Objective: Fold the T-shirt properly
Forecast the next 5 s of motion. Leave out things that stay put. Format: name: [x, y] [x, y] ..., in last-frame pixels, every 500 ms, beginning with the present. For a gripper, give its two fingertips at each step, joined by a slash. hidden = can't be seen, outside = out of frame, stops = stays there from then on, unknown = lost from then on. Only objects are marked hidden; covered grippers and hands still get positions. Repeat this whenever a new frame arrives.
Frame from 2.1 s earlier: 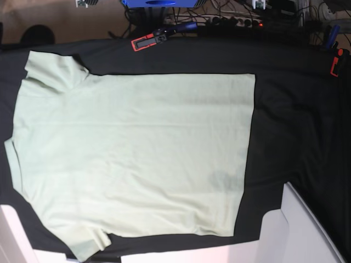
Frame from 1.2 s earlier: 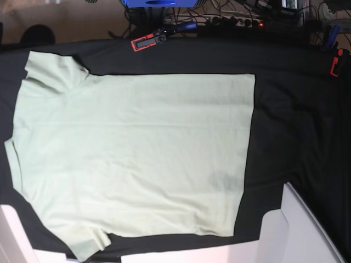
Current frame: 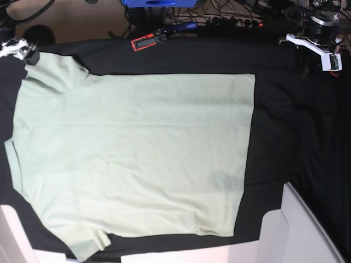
light green T-shirt: [127, 152] [127, 152] [127, 152] [127, 152] [127, 152] [127, 152] [127, 152] [127, 152] [127, 151] [137, 135] [138, 132]
robot's left gripper: [308, 71]/[299, 71] [308, 71]/[299, 71] [307, 72]/[301, 72] [301, 65]/[290, 64] [299, 74]/[275, 75] [274, 79]/[252, 81] [256, 84]/[234, 85] [230, 79]/[226, 79] [228, 73]/[227, 73] [259, 64]/[258, 64] [261, 66]/[261, 66]
robot's right gripper: [35, 60]/[18, 51] [32, 67]/[18, 56] [45, 75]/[31, 65] [49, 66]/[42, 62] [47, 61]/[46, 60] [47, 61]/[46, 60] [47, 60]/[46, 60] [47, 58]/[46, 58] [46, 55]/[46, 55] [35, 47]/[34, 47] [33, 55]/[32, 55]

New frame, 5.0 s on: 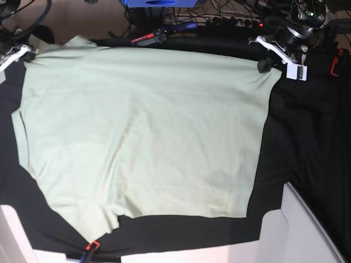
light green T-shirt: [138, 132] [136, 146] [135, 153] [135, 153] [135, 153] [135, 153] [135, 153] [135, 153] [135, 153] [135, 153] [137, 148]
robot's left gripper: [261, 66]/[261, 66] [255, 86]/[255, 86] [255, 108]/[254, 108] [243, 129]/[242, 129] [246, 131]/[243, 132] [285, 104]/[259, 106] [280, 81]/[254, 83] [277, 84]/[251, 86] [270, 96]/[244, 99] [267, 102]/[241, 107] [253, 104]/[252, 104]
robot's right gripper: [33, 55]/[32, 55] [21, 85]/[20, 85] [34, 108]/[34, 108] [44, 120]/[44, 120] [48, 135]/[36, 130] [23, 100]/[9, 90] [38, 98]/[29, 86] [39, 91]/[39, 91] [41, 90]/[41, 89] stops

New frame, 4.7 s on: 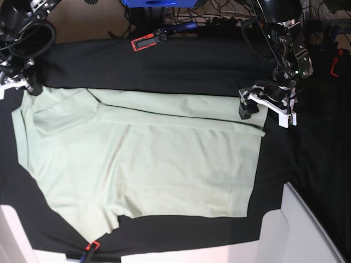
light green T-shirt: [135, 153] [138, 145] [140, 137] [142, 127] [145, 117] stops
robot's left gripper: [266, 106]/[241, 111] [254, 100]/[253, 101] [259, 87]/[258, 87] [261, 59]/[260, 59] [271, 51]/[270, 52] [268, 48]/[267, 48] [325, 38]/[301, 46] [338, 77]/[312, 85] [332, 87]/[305, 93] [331, 77]/[304, 83] [331, 78]/[304, 83]
robot's right gripper: [41, 89]/[41, 89] [42, 87]/[42, 87] [35, 73]/[34, 72] [33, 68]/[32, 68] [31, 61]/[31, 60] [35, 59]/[35, 58] [30, 57]/[19, 48] [31, 137]/[17, 135] [45, 162]/[28, 155] [57, 161]/[36, 155] [65, 168]/[44, 163]

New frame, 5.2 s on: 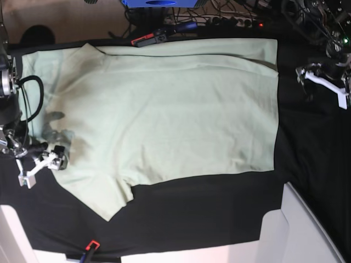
robot's left gripper: [331, 87]/[304, 93] [314, 112]/[287, 115] [291, 149]/[265, 153] [295, 139]/[273, 149] [293, 156]/[268, 164] [267, 161]/[243, 168] [274, 156]/[251, 164] [280, 154]/[256, 161] [267, 157]/[245, 164] [257, 156]/[255, 157] [257, 153]/[256, 154]

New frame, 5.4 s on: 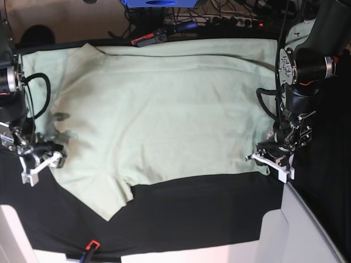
light green T-shirt: [146, 115] [146, 115] [143, 113] [141, 108] [139, 102] stops
robot's left gripper: [258, 153]/[257, 153] [257, 152]/[257, 152] [258, 145]/[258, 145] [261, 142]/[261, 142] [266, 122]/[266, 122] [266, 112]/[265, 112] [285, 125]/[272, 125] [286, 128]/[273, 128] [286, 128]/[273, 128] [286, 128]/[273, 128] [284, 124]/[271, 124]
robot's right gripper: [64, 160]/[51, 157] [57, 157]/[56, 157] [48, 161]/[47, 161] [52, 153]/[51, 152] [46, 143]/[46, 143] [45, 132]/[38, 130] [39, 161]/[24, 157] [61, 164]/[44, 161] [66, 155]/[49, 152] [61, 153]/[56, 152] [60, 152]/[60, 152]

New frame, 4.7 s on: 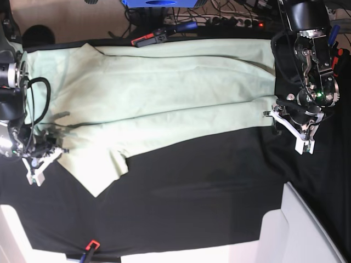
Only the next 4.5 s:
light green T-shirt: [138, 99] [138, 99] [138, 99] [138, 99] [138, 99] [138, 100] [141, 104] [144, 110] [145, 115] [145, 114]
robot's left gripper: [286, 128]/[273, 128] [280, 130]/[268, 131] [282, 126]/[265, 128] [274, 121]/[269, 121] [274, 126]/[273, 126] [275, 123]/[274, 123] [280, 140]/[279, 140] [281, 158]/[280, 158] [282, 162]/[281, 163] [282, 163]/[281, 163]
robot's right gripper: [61, 152]/[60, 152] [61, 153]/[60, 152] [61, 152]/[60, 152] [61, 152]/[60, 152] [61, 156]/[60, 156] [58, 159]/[57, 159] [48, 164]/[48, 164] [46, 182]/[45, 182] [47, 187]/[46, 187] [47, 182]/[46, 182]

